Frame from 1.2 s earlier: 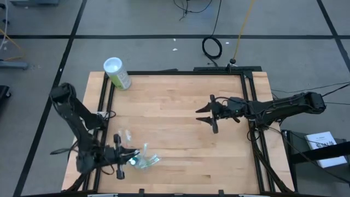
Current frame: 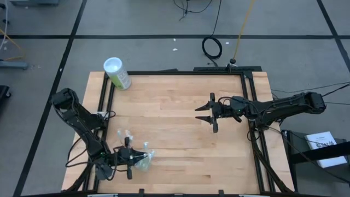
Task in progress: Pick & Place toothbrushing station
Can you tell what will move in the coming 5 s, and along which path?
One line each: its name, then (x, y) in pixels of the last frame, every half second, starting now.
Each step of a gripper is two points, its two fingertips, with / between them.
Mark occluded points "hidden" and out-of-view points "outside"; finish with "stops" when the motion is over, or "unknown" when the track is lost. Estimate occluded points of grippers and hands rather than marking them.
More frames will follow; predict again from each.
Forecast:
robot's left gripper: (147, 155)/(147, 156) (147, 152)/(148, 160) (137, 135)/(138, 149) (115, 77)/(122, 86) (133, 92)/(138, 101) (135, 96)/(139, 104) (133, 98)/(136, 107) (135, 100)/(138, 110) stops
robot's right gripper: (195, 117)/(195, 110) (195, 117)/(195, 110) (196, 116)/(196, 110) (213, 110)/(212, 103) (217, 113)/(216, 106) (221, 114)/(220, 108) (221, 117)/(220, 111) stops

